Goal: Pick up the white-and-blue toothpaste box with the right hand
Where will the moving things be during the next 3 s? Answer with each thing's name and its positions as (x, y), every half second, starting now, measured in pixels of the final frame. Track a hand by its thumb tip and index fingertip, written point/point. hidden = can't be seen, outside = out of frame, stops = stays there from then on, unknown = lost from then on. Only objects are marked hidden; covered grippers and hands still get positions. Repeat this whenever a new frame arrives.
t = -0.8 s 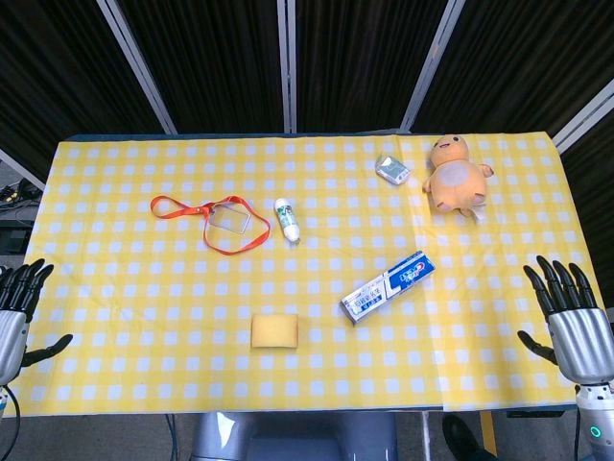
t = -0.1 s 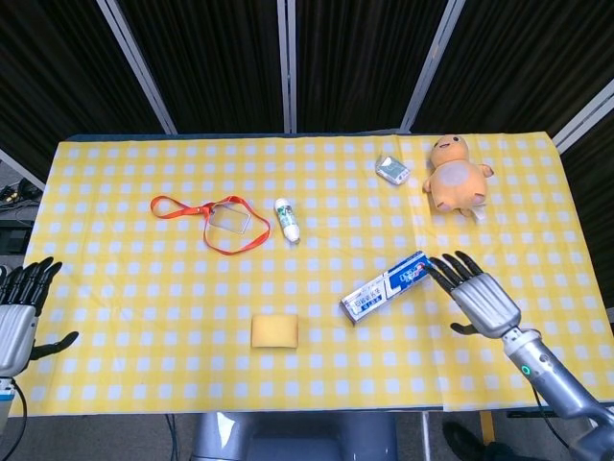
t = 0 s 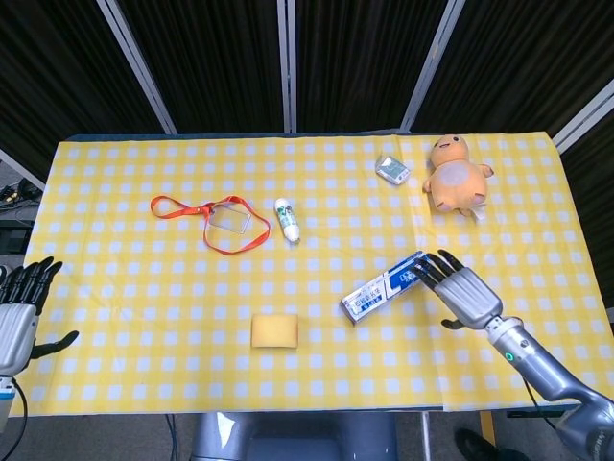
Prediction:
white-and-blue toothpaste box: (388, 287) (388, 287) (392, 291) (397, 264) (412, 219) (424, 195) (436, 227)
toothpaste tube: hidden hidden hidden hidden (353, 275) (338, 260) (324, 256)
small white-and-green bottle: (287, 220) (287, 220) (287, 220) (287, 220) (287, 220) (279, 219) (273, 218)
right robot hand: (442, 323)/(411, 268) (410, 317)/(371, 274) (390, 307)/(369, 284) (391, 286)/(370, 265) (409, 246)/(373, 241) (421, 225)/(378, 224) (428, 250)/(400, 233)

